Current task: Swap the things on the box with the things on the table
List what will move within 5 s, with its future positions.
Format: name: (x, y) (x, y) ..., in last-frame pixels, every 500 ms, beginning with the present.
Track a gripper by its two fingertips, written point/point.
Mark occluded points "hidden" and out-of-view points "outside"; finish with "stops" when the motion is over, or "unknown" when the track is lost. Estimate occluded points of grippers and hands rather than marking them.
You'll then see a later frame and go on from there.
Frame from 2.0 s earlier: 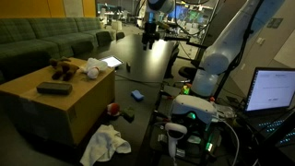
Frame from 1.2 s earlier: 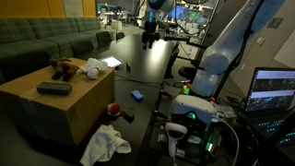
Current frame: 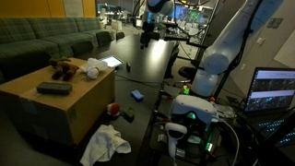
white plush toy: (94, 68) (94, 68) (93, 68) (94, 66) (99, 61) (104, 55) (111, 59) (120, 71) (121, 83) stops
gripper: (146, 47)/(142, 49) (129, 47)/(124, 50) (103, 59)/(96, 62) (93, 64)/(86, 69) (95, 66)/(90, 70) (99, 60)/(98, 61) (117, 56)/(116, 57) (121, 71)/(121, 72) (122, 75)/(119, 77) (129, 71)/(123, 74) (134, 77)/(128, 80)

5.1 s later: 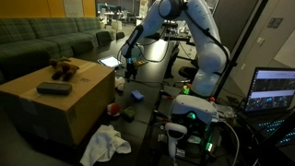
blue sponge: (137, 95) (137, 95) (138, 95) (138, 94) (138, 92) (136, 89) (134, 83) (131, 70) (119, 66) (107, 67) (101, 66)
gripper: (134, 80)/(129, 82) (136, 86)/(132, 89) (139, 91)/(135, 94) (139, 93)/(135, 96) (136, 95)/(135, 96) (133, 95)/(133, 96) (133, 87)/(132, 87) (129, 72)/(129, 72) (115, 68)/(115, 68) (101, 70)/(101, 70) (95, 69)/(95, 69)

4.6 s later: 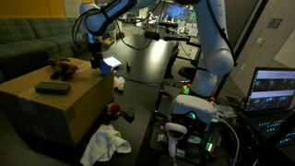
blue sponge: (104, 67) (100, 66) (98, 66) (95, 66) (93, 66) stops
gripper: (99, 69)/(99, 70) (95, 68)/(95, 69) (94, 68)/(93, 68) (90, 68)/(90, 69) (89, 65)/(86, 67) (86, 56)/(79, 61) (77, 53)/(70, 58) (72, 56)/(65, 62) (71, 63)/(65, 68) (71, 68)/(65, 73) (69, 69)/(67, 71)

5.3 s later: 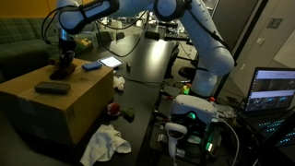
brown plush moose: (62, 68) (74, 63) (86, 58) (101, 57) (119, 66) (128, 80) (130, 91) (130, 97) (130, 101) stops
gripper: (68, 69)/(67, 70) (69, 62)/(69, 63) (82, 54)/(81, 55) (107, 56)/(106, 56) (125, 66)/(125, 67) (133, 79)/(133, 80) (134, 91)/(133, 92) (134, 96)/(134, 97) (133, 92)/(131, 97) (128, 90)/(126, 97) (121, 96)/(120, 106)

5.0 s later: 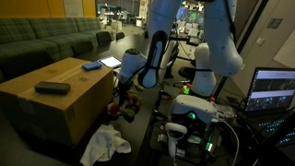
red plush radish with green leaves: (120, 112) (120, 112) (120, 112) (121, 112) (121, 112) (122, 112) (123, 108) (124, 102) (121, 91) (115, 76) (106, 65)
gripper: (121, 96)/(120, 106) (120, 101)/(118, 111) (118, 103)/(114, 112) (115, 105)/(111, 113) (117, 108)/(113, 116) (116, 108)/(114, 112) (116, 111)/(116, 111) (119, 103)/(119, 103) (121, 86)/(121, 86) (116, 67)/(116, 67) (99, 61)/(99, 61)

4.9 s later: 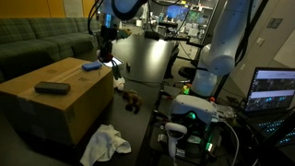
red plush radish with green leaves: (111, 65) (92, 66) (83, 71) (79, 72) (78, 72) (77, 73) stops
gripper: (105, 61)/(105, 61) (85, 62)/(85, 62) (72, 68)/(72, 68) (71, 66)/(67, 70) (67, 62)/(61, 68) (64, 69)/(59, 77) (60, 72)/(56, 80) (59, 76)/(57, 85) (60, 84)/(59, 94) (61, 87)/(61, 96) (63, 89)/(63, 96)

